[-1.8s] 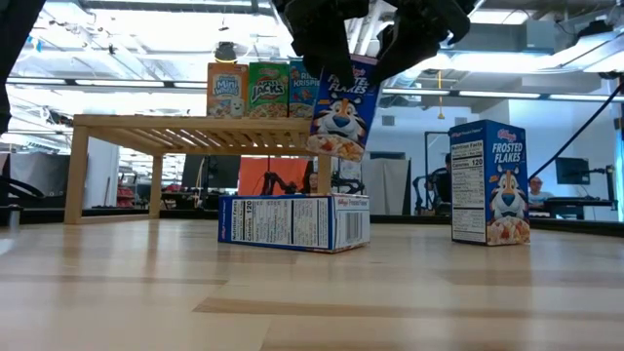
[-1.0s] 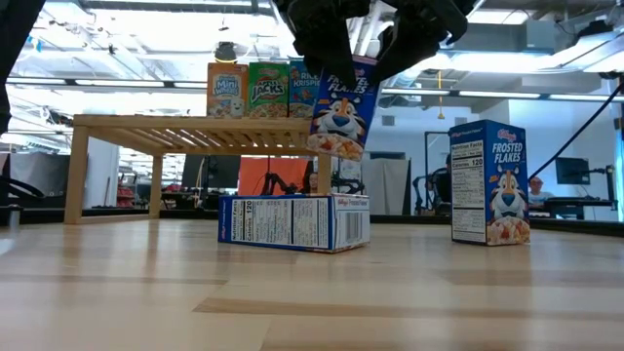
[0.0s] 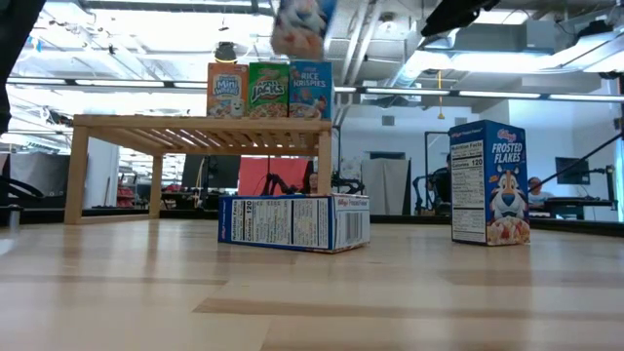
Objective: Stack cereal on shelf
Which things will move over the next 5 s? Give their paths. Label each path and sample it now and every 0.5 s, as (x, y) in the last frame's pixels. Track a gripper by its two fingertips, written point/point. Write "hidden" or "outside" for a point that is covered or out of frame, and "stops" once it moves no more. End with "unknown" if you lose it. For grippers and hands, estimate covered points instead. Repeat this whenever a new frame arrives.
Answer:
blue Frosted Flakes box: (306, 12) (234, 4) (184, 13) (207, 64) (207, 84) (206, 99) (209, 98) (211, 98) (214, 98) (213, 104) (212, 105)
robot's left gripper: (323, 5)/outside outside outside (207, 45)/(211, 44) (213, 70)/(218, 68) (214, 94)/(217, 93) (225, 86)/(227, 81) (220, 86)/(222, 81) (223, 87)/(224, 81) (217, 107)/(219, 103) (217, 105)/(218, 100)
robot's right gripper: (425, 25)/(419, 36) (415, 40)/(412, 50) (397, 54)/(397, 61) (396, 55)/(397, 64) (395, 56)/(396, 64) (395, 57)/(396, 64) (394, 58)/(397, 66) (385, 48)/(390, 58) (382, 44)/(388, 56) stops

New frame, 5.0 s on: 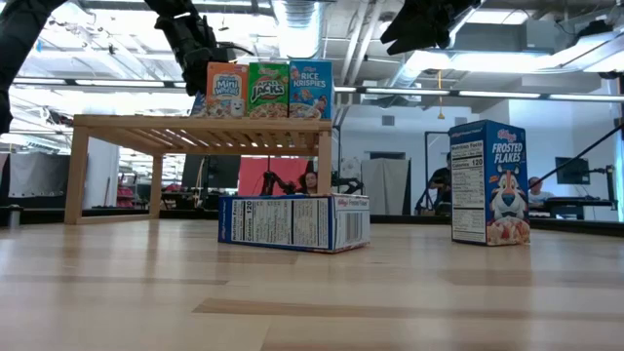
robot's left gripper: (217, 105)/(218, 100) (216, 106)/(217, 101) (214, 109)/(217, 103) (215, 109)/(219, 102) (216, 108)/(222, 99) (224, 80)/(231, 72) (235, 32)/(243, 21) (224, 6)/outside (241, 67)/(256, 66) (252, 74)/(254, 74) (244, 81)/(244, 81)
robot's right gripper: (380, 42)/(387, 54) (380, 42)/(387, 54) (380, 43)/(387, 55) (381, 47)/(388, 57) (373, 36)/(381, 45) (363, 34)/(372, 41) (296, 21)/(305, 28) (271, 37)/(273, 38) outside (362, 5)/(363, 5) (363, 9)/(364, 9)

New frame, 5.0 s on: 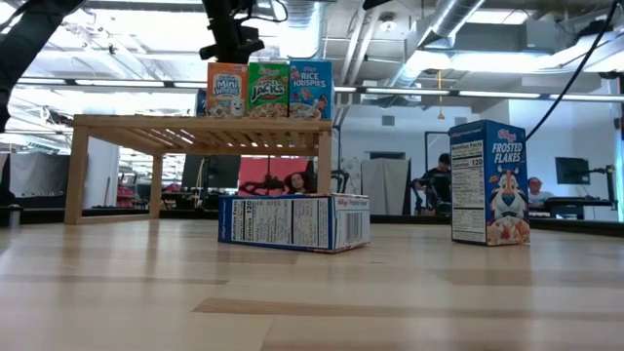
blue Frosted Flakes box: (215, 107) (215, 107) (203, 107) (203, 107) (202, 107) (196, 107) stops
robot's left gripper: (244, 81)/(244, 81) (239, 97)/(239, 97) (231, 98)/(231, 98) (237, 97)/(237, 97) (231, 91)/(231, 91) (220, 93)/(220, 93) (230, 87)/(230, 87) (220, 42)/(220, 42) (206, 59)/(206, 59) (220, 86)/(220, 86) (216, 58)/(216, 58)

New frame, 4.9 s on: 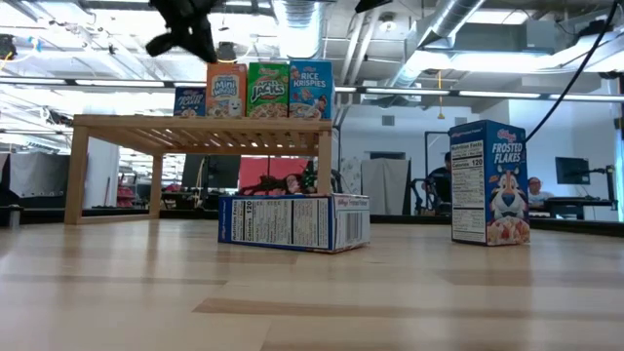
robot's left gripper: (216, 71)/(216, 71) (216, 65)/(216, 65) (233, 81)/(233, 81) (251, 53)/(251, 53) (265, 77)/(265, 77) (267, 93)/(267, 93) (261, 95)/(261, 95) (265, 94)/(265, 94) (231, 60)/(231, 60) (218, 69)/(218, 69) (216, 79)/(216, 79)

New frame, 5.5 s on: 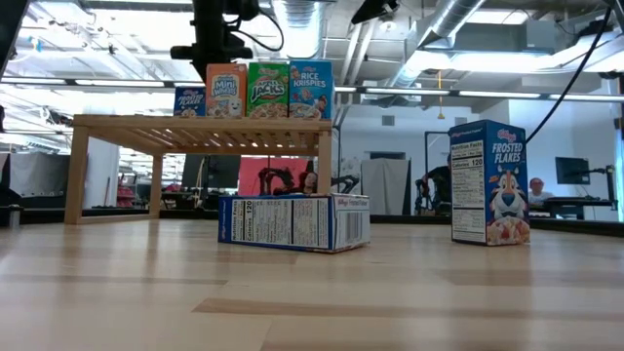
blue Frosted Flakes box: (293, 222) (293, 222) (293, 222) (293, 222) (293, 222) (293, 222) (293, 222) (291, 223) (295, 224) (315, 225) (334, 226)
robot's left gripper: (217, 92)/(217, 92) (223, 91)/(223, 91) (232, 62)/(232, 62) outside (166, 28)/(163, 14) (140, 101)/(139, 76) (174, 84)/(175, 69) (185, 106)/(185, 105) (187, 112)/(188, 111) (196, 138)/(199, 132) (216, 127)/(219, 120)
robot's right gripper: (351, 23)/(352, 23) (343, 15)/(344, 15) (352, 10)/(353, 10) outside outside outside (378, 42)/(380, 47) (344, 143)/(345, 143) (332, 199)/(333, 200) (369, 202)/(369, 202) (383, 142)/(384, 142)

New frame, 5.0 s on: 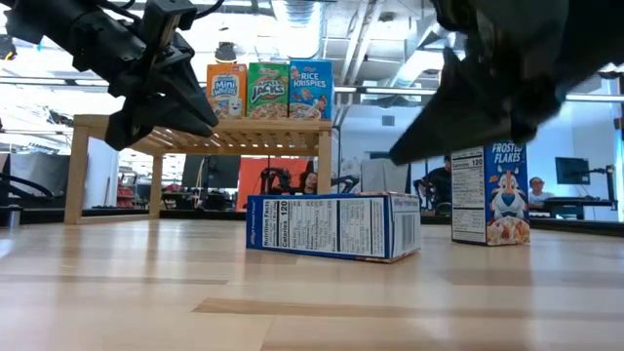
blue Frosted Flakes box: (334, 226) (391, 184) (352, 218) (339, 228) (338, 228) (336, 228) (332, 218) (307, 178) (291, 179) (293, 192) (297, 203)
robot's left gripper: (216, 127)/(219, 120) (219, 125)/(223, 117) (223, 121)/(227, 113) (258, 89)/(258, 88) (298, 156)/(298, 156) (283, 180)/(283, 180) (266, 200)/(266, 200) (252, 214)/(252, 214) (243, 224)/(243, 224) (242, 224)/(242, 224) (244, 140)/(245, 134)
robot's right gripper: (383, 142)/(384, 142) (416, 223)/(416, 223) (438, 249)/(438, 249) (428, 208)/(428, 208) (429, 213)/(430, 213) (435, 213)/(435, 213) (436, 214)/(436, 214) (438, 218)/(438, 218) (401, 208)/(401, 208) (359, 184)/(362, 184) (357, 77)/(370, 90)

